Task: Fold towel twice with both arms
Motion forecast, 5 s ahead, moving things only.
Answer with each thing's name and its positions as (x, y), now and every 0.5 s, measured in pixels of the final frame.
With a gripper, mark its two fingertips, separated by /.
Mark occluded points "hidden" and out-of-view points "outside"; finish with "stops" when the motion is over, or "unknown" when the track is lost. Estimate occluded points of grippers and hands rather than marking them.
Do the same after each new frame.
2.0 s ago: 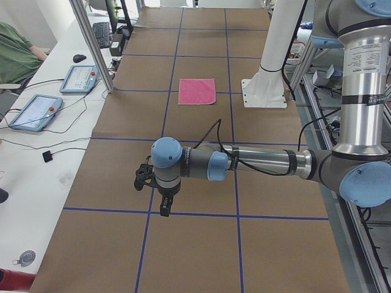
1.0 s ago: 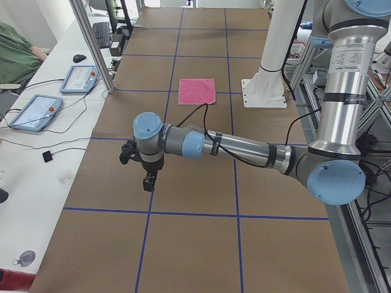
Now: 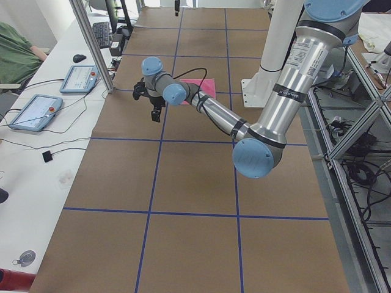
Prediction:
robot's left gripper: (158, 122)/(163, 108) (184, 100)/(183, 87) (206, 98)/(202, 86) (215, 103)/(210, 91) (215, 103)/(211, 93) (215, 104)/(211, 94) (215, 105)/(211, 96) stops
robot's right gripper: (178, 18)/(179, 14) (178, 26)/(180, 24) (181, 35)/(184, 33) stops

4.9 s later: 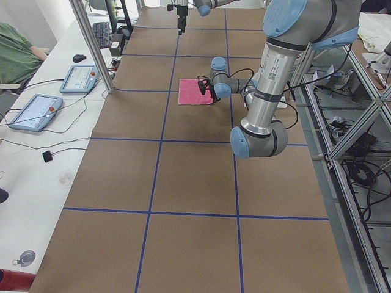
robot's right gripper: (181, 37)/(184, 34) (181, 37)/(184, 34) (181, 37)/(184, 34) (181, 36)/(184, 34) (181, 36)/(184, 34) (186, 46)/(190, 44) (195, 63)/(199, 60) (202, 73)/(206, 70) (207, 77)/(209, 73) (210, 80)/(212, 76) (211, 81)/(213, 77)

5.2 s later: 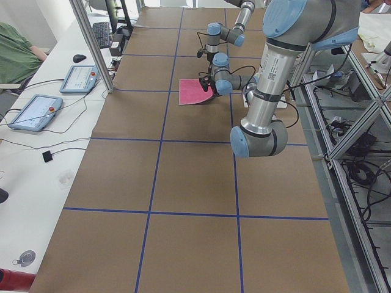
robot's left gripper: (214, 96)/(214, 96) (214, 96)/(214, 96) (214, 96)/(214, 96) (214, 95)/(214, 95) (216, 91)/(216, 91) (219, 90)/(219, 90) (218, 90)/(218, 90) (210, 89)/(210, 89) (206, 90)/(206, 90) (203, 91)/(203, 91) (196, 92)/(196, 92)
robot's right gripper: (211, 81)/(213, 78) (212, 81)/(213, 79) (211, 79)/(211, 79) (210, 77)/(210, 77) (212, 75)/(212, 75) (215, 73)/(215, 73) (216, 71)/(216, 71) (209, 69)/(209, 69) (199, 70)/(199, 70) (194, 72)/(194, 72) (193, 72)/(193, 72)

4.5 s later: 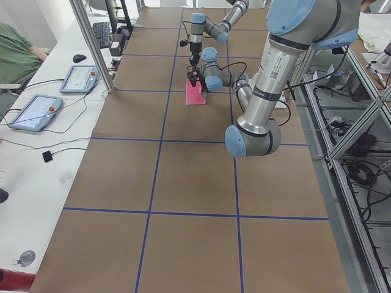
robot's left gripper: (203, 91)/(203, 91) (196, 92)/(196, 92) (194, 95)/(194, 95) (193, 97)/(193, 97) (193, 98)/(193, 98) (193, 97)/(193, 97) (194, 99)/(191, 93) (193, 99)/(187, 88) (185, 99)/(180, 86) (178, 98)/(174, 85) (176, 99)/(173, 86)
robot's right gripper: (194, 72)/(194, 72) (193, 72)/(193, 72) (193, 73)/(193, 73) (192, 74)/(192, 74) (192, 74)/(192, 74) (192, 74)/(192, 74) (190, 74)/(193, 72) (187, 70)/(192, 68) (189, 71)/(195, 68) (198, 79)/(203, 74) (200, 80)/(205, 76)

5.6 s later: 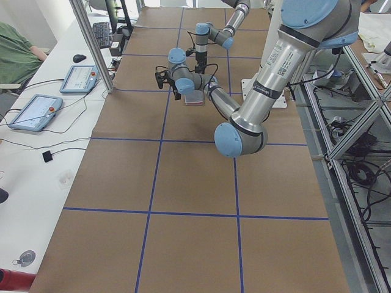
pink and grey towel: (194, 92) (194, 91) (194, 91) (195, 91) (199, 90) (202, 90) (207, 91) (213, 92) (218, 93) stops
robot's left gripper: (176, 99)/(172, 87) (176, 100)/(172, 88) (176, 101)/(172, 88) (176, 101)/(172, 88) (176, 101)/(172, 89) (175, 102)/(171, 89) (174, 102)/(170, 90) (174, 102)/(170, 90) (174, 102)/(170, 90) (178, 101)/(174, 88) (196, 92)/(190, 80)
robot's right gripper: (199, 80)/(203, 76) (199, 81)/(202, 78) (200, 79)/(200, 79) (198, 75)/(198, 75) (197, 71)/(197, 71) (211, 75)/(211, 75) (225, 81)/(225, 81) (230, 84)/(230, 84) (223, 83)/(226, 80) (206, 66)/(212, 63) (195, 50)/(201, 49)

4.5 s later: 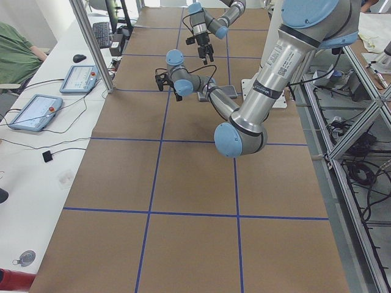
robot's left gripper: (178, 101)/(173, 88) (195, 92)/(189, 80) (210, 93)/(204, 82) (204, 99)/(202, 88) (202, 100)/(201, 89) (199, 101)/(199, 91) (199, 102)/(198, 92) (199, 102)/(198, 94) (199, 101)/(198, 96) stops
robot's right gripper: (207, 67)/(213, 64) (195, 51)/(201, 49) (191, 45)/(197, 44) stops

